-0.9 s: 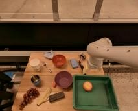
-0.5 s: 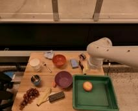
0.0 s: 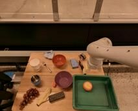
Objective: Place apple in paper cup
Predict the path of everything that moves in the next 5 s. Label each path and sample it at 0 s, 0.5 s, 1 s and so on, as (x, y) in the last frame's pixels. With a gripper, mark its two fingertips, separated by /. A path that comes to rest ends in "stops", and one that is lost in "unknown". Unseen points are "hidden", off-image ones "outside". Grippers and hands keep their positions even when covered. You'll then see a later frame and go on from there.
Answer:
red-yellow apple: (88, 86) (88, 86) (88, 86) (88, 86) (88, 86) (88, 86) (88, 86) (89, 86) (90, 86) (91, 81) (87, 72)
robot's right gripper: (85, 72)/(101, 71) (85, 72)/(101, 71) (85, 72)/(101, 71) (86, 72)/(101, 70) (81, 75)/(96, 73) (82, 82)/(97, 81) (83, 85)/(97, 84) (85, 86)/(96, 86) (89, 87)/(91, 87) (91, 81)/(92, 81) (89, 71)/(90, 71)

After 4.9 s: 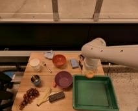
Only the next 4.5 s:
red-yellow apple: (89, 73) (75, 66) (66, 62) (66, 62) (60, 60) (44, 58) (38, 58) (33, 58) (31, 57) (34, 59)
robot's right gripper: (91, 73)/(92, 73) (77, 66)/(78, 66) (68, 62)/(69, 62) (68, 62)/(69, 62) (61, 60)/(62, 60) (46, 58)/(47, 57) (38, 57)/(38, 56) (31, 59)/(36, 56) (28, 60)/(37, 54) (31, 59)/(41, 53)

